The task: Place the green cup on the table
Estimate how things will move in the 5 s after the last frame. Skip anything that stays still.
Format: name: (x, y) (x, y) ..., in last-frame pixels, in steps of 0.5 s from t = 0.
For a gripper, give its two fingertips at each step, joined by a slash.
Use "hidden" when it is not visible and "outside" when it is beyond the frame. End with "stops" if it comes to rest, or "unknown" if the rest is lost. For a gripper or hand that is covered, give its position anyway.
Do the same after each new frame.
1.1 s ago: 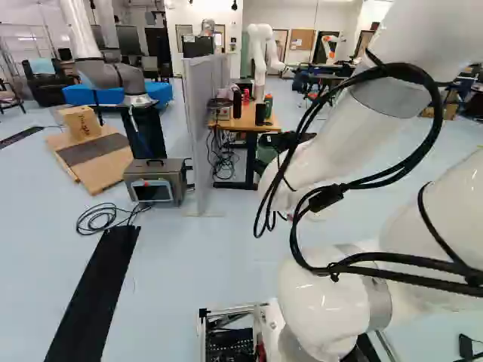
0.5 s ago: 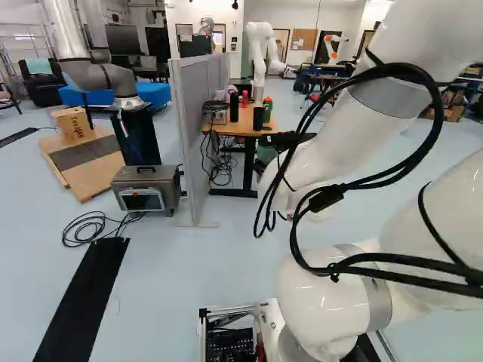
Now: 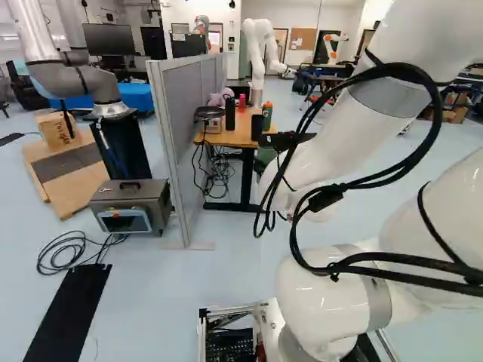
green cup: (268, 159) (268, 159) (263, 153) (259, 145) (253, 137) (245, 135) (240, 136) (234, 137) (231, 140) (230, 142) (229, 144)
black robot gripper: (256, 164)/(279, 163) (256, 164)/(279, 163) (253, 157)/(274, 156) (249, 148)/(269, 148) (243, 140)/(262, 140) (237, 137)/(254, 137) (232, 138)/(248, 138) (226, 140)/(242, 140) (224, 142)/(239, 142) (222, 144)/(240, 144) (219, 147)/(242, 146)

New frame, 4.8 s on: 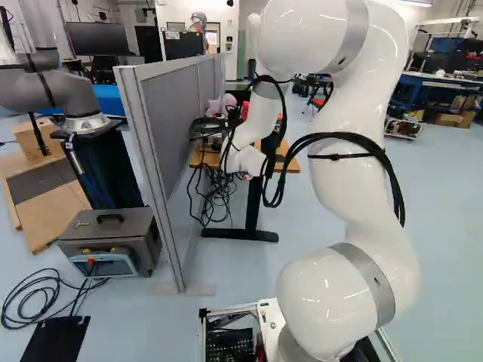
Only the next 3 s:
black robot gripper: (220, 146)/(241, 146) (218, 149)/(242, 147) (216, 151)/(242, 149) (214, 153)/(242, 151) (220, 154)/(249, 151) (229, 154)/(258, 152) (238, 157)/(269, 156)

